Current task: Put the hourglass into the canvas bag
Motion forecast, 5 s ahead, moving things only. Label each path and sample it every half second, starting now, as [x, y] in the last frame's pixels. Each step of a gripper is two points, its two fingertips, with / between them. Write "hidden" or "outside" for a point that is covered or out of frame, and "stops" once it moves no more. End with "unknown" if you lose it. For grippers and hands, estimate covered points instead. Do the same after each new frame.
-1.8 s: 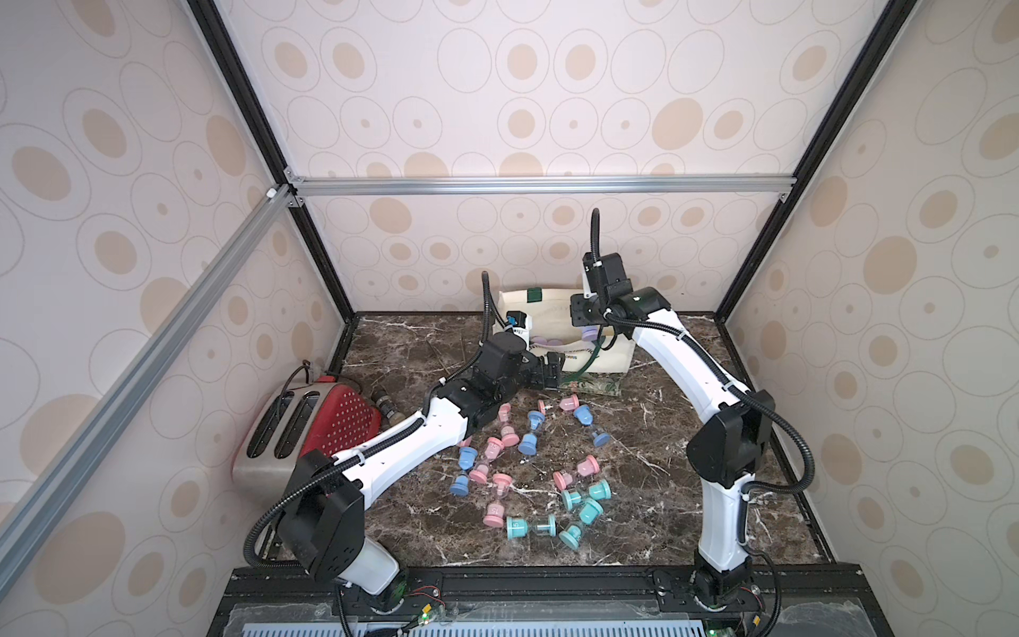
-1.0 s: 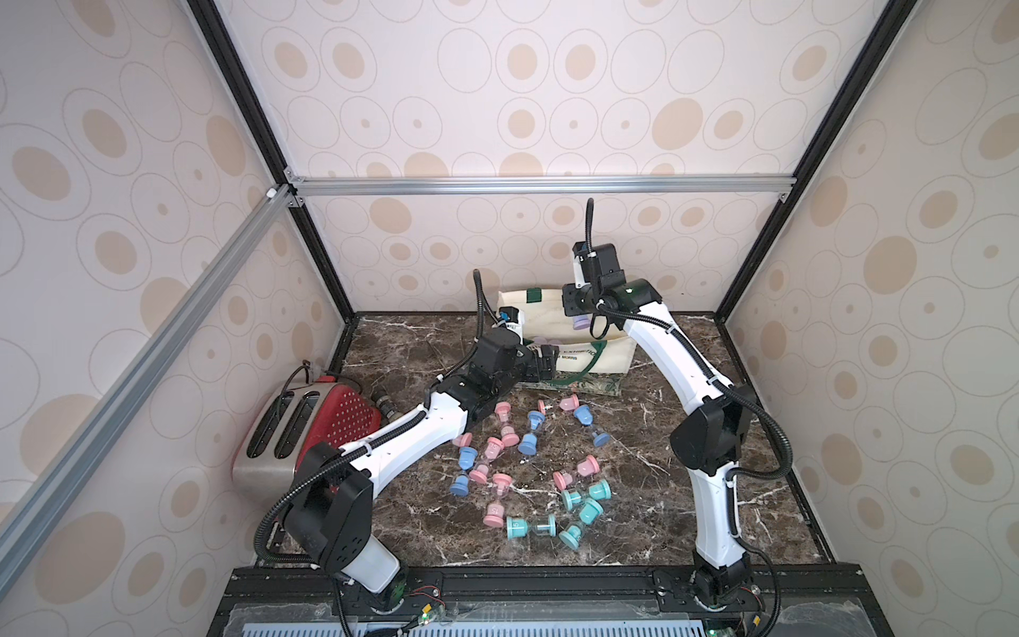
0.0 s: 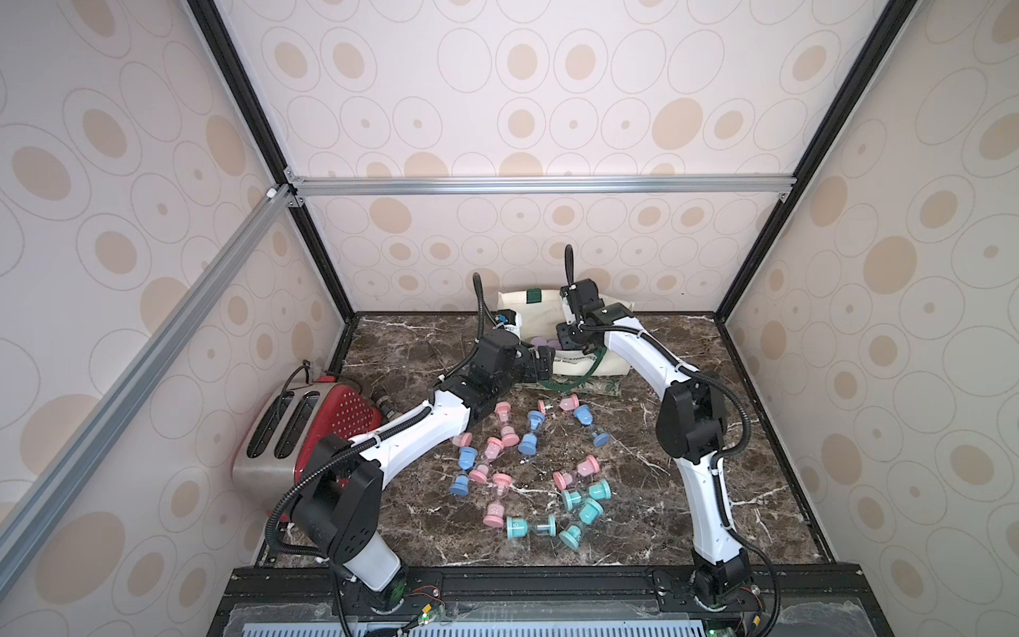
blue hourglass: [592, 427] [592, 427] [592, 427] [592, 427] [592, 427] [592, 427] [589, 427] [588, 427] [591, 427] [595, 411] [588, 374]
robot's left gripper: [515, 351]/[553, 350] [515, 351]/[552, 350] [509, 353]/[547, 352] [507, 374]/[546, 375] [511, 397]/[549, 398] [512, 400]/[550, 400] [512, 400]/[549, 400] [512, 401]/[549, 401] [511, 401]/[549, 401] [505, 394]/[545, 395] [501, 365]/[543, 368]
robot's right gripper: [563, 339]/[575, 336] [557, 337]/[584, 330] [566, 325]/[600, 321] [594, 376]/[631, 374] [592, 430]/[623, 429] [585, 436]/[613, 434] [582, 445]/[601, 443] [584, 443]/[599, 441] [587, 445]/[602, 443] [596, 434]/[611, 432] [588, 402]/[603, 399]

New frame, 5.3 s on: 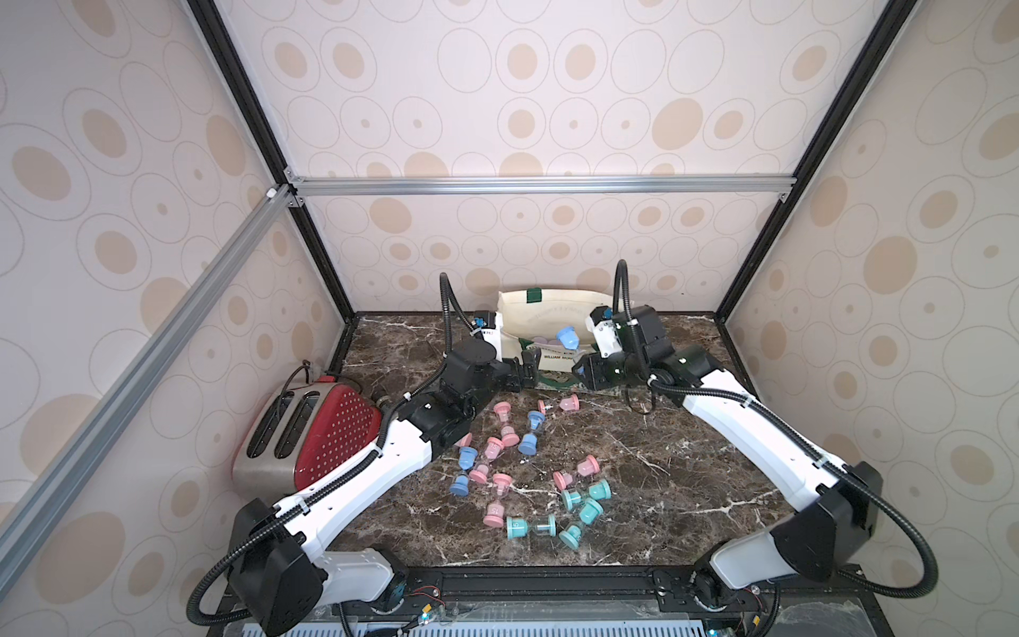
blue hourglass: [576, 344] [552, 319] [546, 323] [548, 335] hidden hidden hidden hidden hidden hidden hidden
robot's left gripper: [496, 349]/[538, 351] [492, 347]/[531, 347] [495, 348]/[533, 346] [497, 347]/[534, 345] [497, 347]/[534, 345] [488, 351]/[526, 349] [471, 387]/[510, 386] [462, 413]/[499, 410] stops
robot's right gripper: [574, 370]/[589, 367] [548, 337]/[562, 334] [547, 346]/[560, 342] [551, 351]/[564, 347] [550, 340]/[574, 332] [555, 352]/[586, 346] [545, 429]/[579, 421] [528, 452]/[561, 448] [519, 448]/[551, 445] [522, 443]/[553, 441] [532, 454]/[562, 451]

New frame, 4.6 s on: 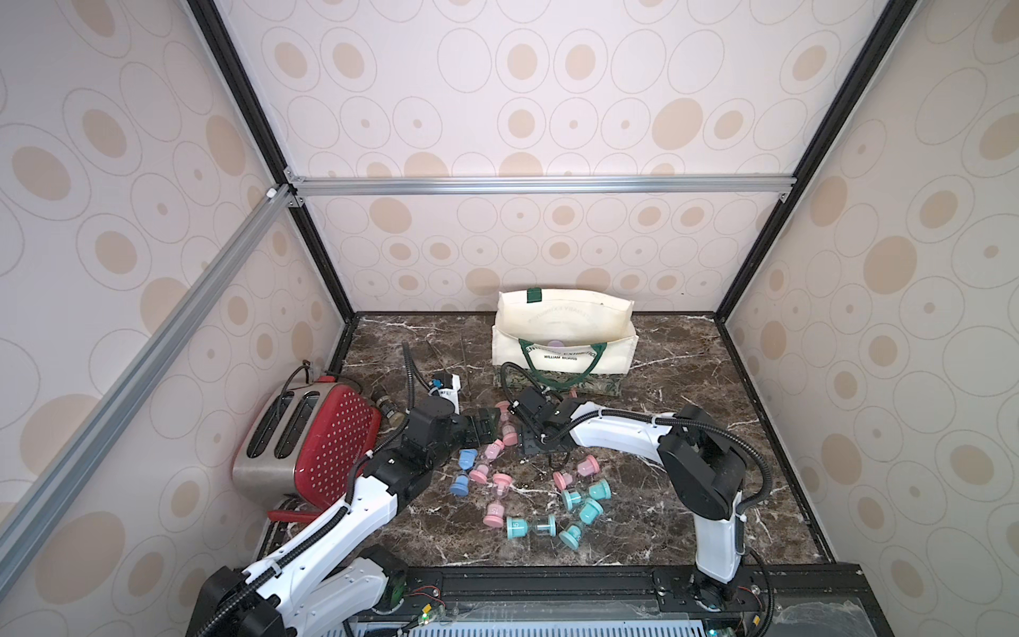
blue hourglass: hidden hidden hidden hidden hidden [540, 415] [543, 373] [554, 322] [549, 319] [547, 332] [546, 339]
robot's left gripper: [461, 415]/[498, 411] [464, 412]/[501, 408] [465, 408]/[503, 405] [466, 405]/[503, 402] [467, 402]/[504, 399] [463, 393]/[501, 390] [464, 374]/[504, 372] [481, 357]/[520, 356] [493, 355]/[531, 354] stops
robot's right gripper: [525, 444]/[555, 442] [531, 453]/[560, 450] [538, 447]/[560, 443] [539, 446]/[555, 444] [543, 450]/[559, 447] [542, 444]/[557, 440] [542, 397]/[557, 393] [554, 341]/[568, 338] [548, 343]/[561, 340] [549, 353]/[562, 349] [548, 351]/[569, 345]

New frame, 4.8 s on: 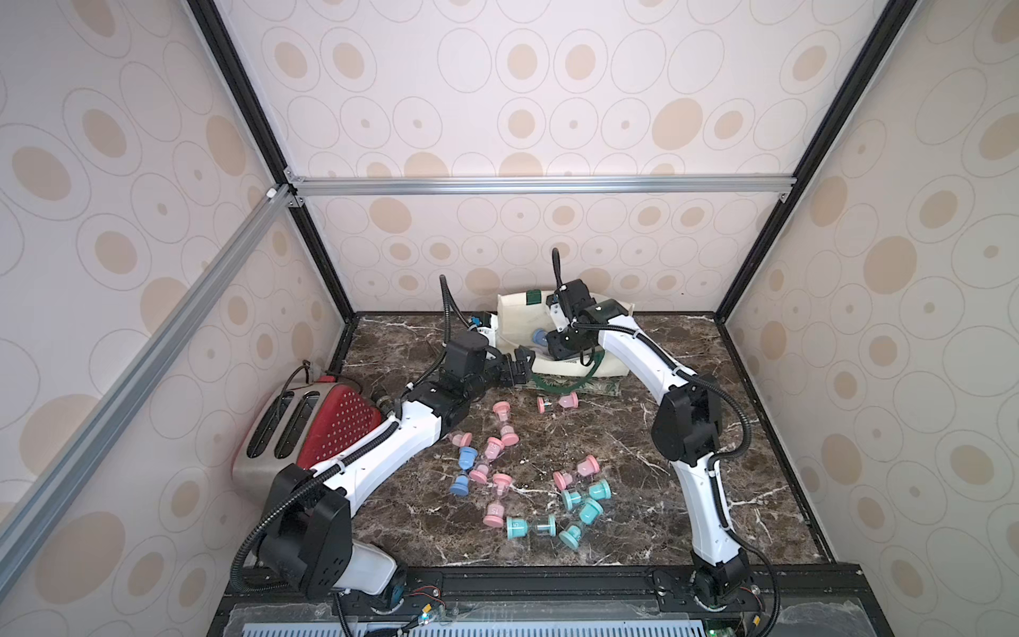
pink hourglass: [506, 424] [506, 424] [506, 424] [506, 424] [506, 424] [506, 424] [505, 424] [505, 424] [505, 424] [512, 409] [524, 379]
robot's left gripper: [496, 355]/[533, 354] [495, 355]/[532, 354] [484, 356]/[522, 356] [463, 392]/[501, 390] [450, 410]/[489, 405] [447, 413]/[486, 406] [446, 412]/[485, 406] [445, 412]/[484, 405] [445, 412]/[485, 405] [448, 405]/[487, 399] [455, 385]/[494, 380]
robot's right gripper: [550, 353]/[566, 347] [550, 338]/[576, 331] [561, 358]/[591, 350] [535, 425]/[565, 413] [514, 446]/[538, 438] [503, 438]/[526, 432] [504, 440]/[527, 433] [506, 441]/[525, 435] [508, 440]/[522, 435] [514, 437]/[529, 431] [529, 408]/[544, 401]

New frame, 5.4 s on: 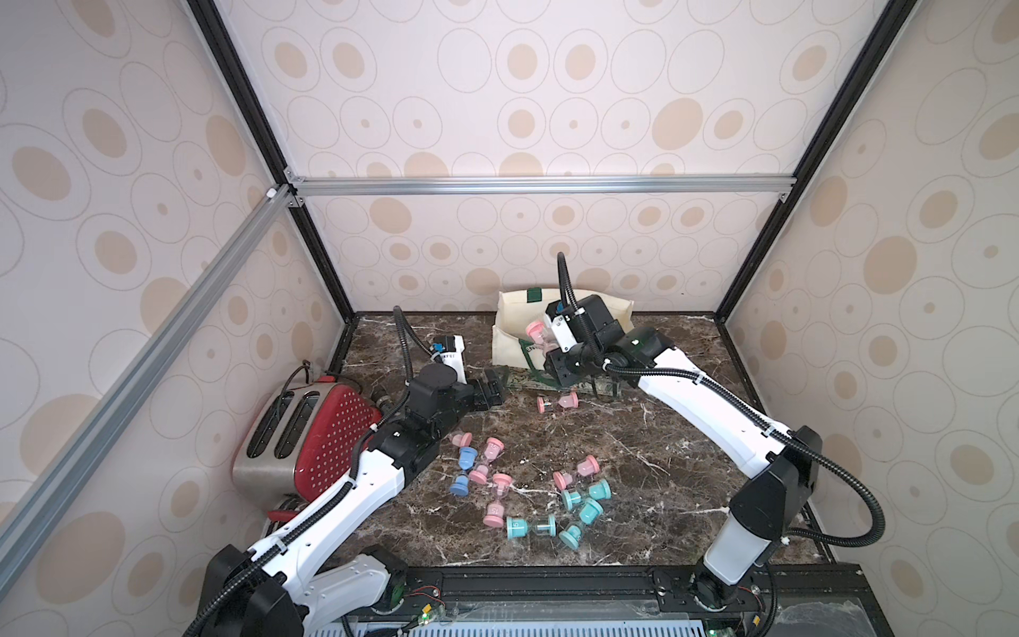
pink hourglass: [541, 338] [544, 314] [544, 323] [546, 330] stops
robot's left gripper: [470, 373]/[508, 369] [491, 375]/[529, 373] [501, 378]/[540, 377] [501, 375]/[540, 373] [498, 375]/[537, 374] [483, 370]/[524, 369] [461, 386]/[504, 384] [444, 408]/[487, 403] [433, 418]/[476, 412] [424, 425]/[467, 416] [422, 427]/[465, 418]
robot's right gripper: [547, 366]/[563, 359] [542, 340]/[557, 335] [545, 348]/[558, 344] [549, 352]/[564, 346] [548, 343]/[574, 335] [551, 346]/[582, 338] [527, 406]/[556, 392] [509, 449]/[538, 438] [492, 466]/[522, 459] [476, 467]/[510, 459] [479, 473]/[516, 463]

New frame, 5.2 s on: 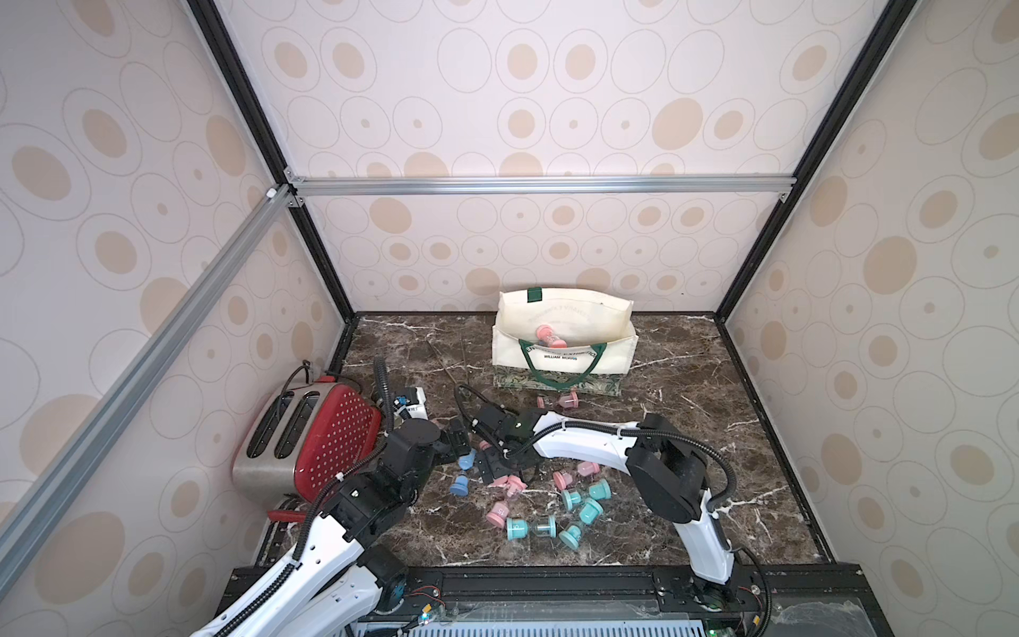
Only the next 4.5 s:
pink hourglass: [492, 463] [495, 458] [496, 456] [501, 446] [511, 423] [521, 400] [564, 325] [567, 306] [570, 322] [570, 330]
robot's left gripper: [422, 426]/[466, 418] [422, 428]/[466, 419] [425, 428]/[468, 419] [426, 427]/[469, 419] [429, 425]/[472, 418] [437, 407]/[480, 401] [466, 384]/[508, 384] [486, 376]/[526, 378] stops
robot's right gripper: [486, 473]/[523, 460] [498, 477]/[528, 463] [506, 477]/[526, 466] [507, 476]/[522, 468] [509, 466]/[524, 458] [525, 425]/[541, 418] [562, 352]/[579, 349] [568, 335]/[584, 331] [575, 346]/[591, 341] [575, 356]/[589, 352]

